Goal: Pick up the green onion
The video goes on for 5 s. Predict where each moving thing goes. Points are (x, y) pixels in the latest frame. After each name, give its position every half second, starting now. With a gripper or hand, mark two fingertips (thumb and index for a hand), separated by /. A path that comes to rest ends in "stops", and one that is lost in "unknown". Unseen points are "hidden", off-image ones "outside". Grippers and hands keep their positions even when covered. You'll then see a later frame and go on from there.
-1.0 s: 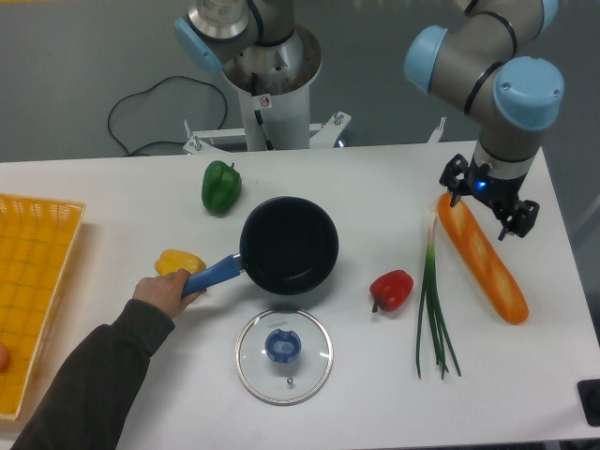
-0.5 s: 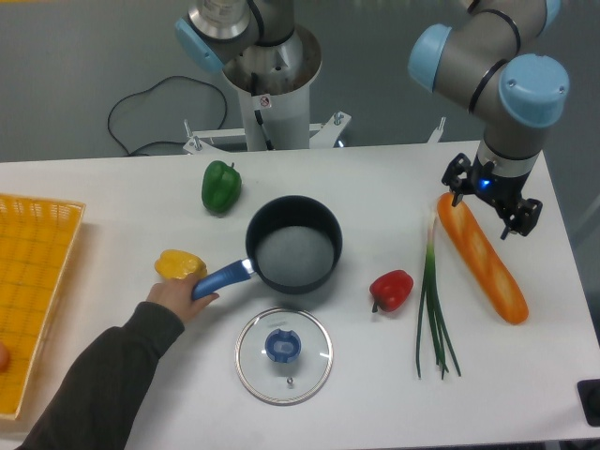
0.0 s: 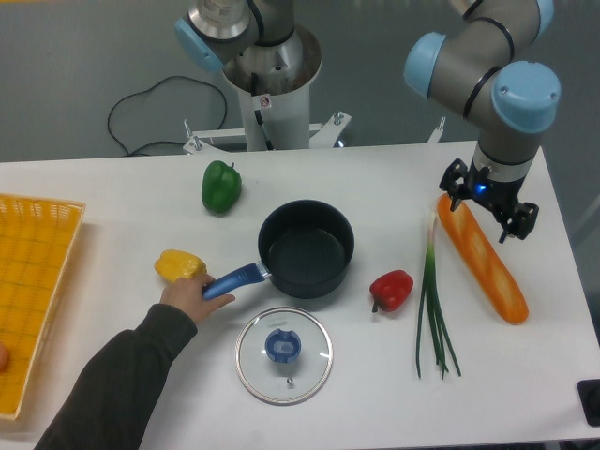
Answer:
human hand: (234, 297)/(211, 277) (213, 309)/(200, 286) outside outside outside outside outside outside outside outside outside
gripper: (502, 236)/(457, 208) (508, 240)/(458, 219) (491, 235)/(442, 224) (468, 243)/(420, 231) (444, 243)/(401, 231) (444, 240)/(404, 228) (445, 245)/(407, 233) (439, 247)/(406, 236) (436, 247)/(406, 237) (438, 247)/(411, 238) (436, 246)/(413, 240)

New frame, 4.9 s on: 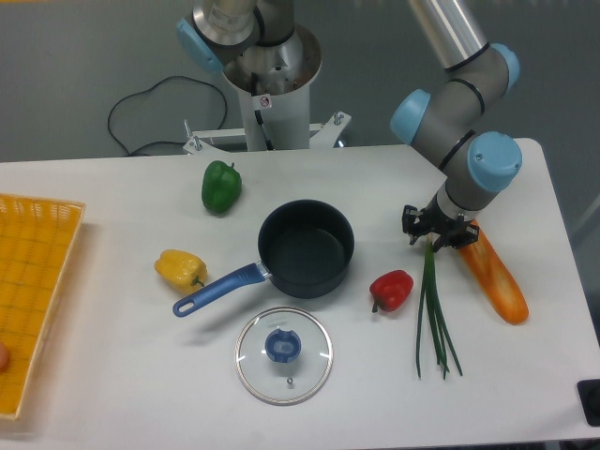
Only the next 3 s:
green onion: (434, 300) (434, 299) (433, 298) (416, 300) (424, 305) (448, 323) (472, 337)
gripper: (436, 247)/(412, 239) (433, 246)/(414, 240) (431, 246)/(415, 241) (428, 245)/(419, 242) (436, 245)/(428, 243) (449, 258)/(440, 256) (470, 268)/(460, 267)

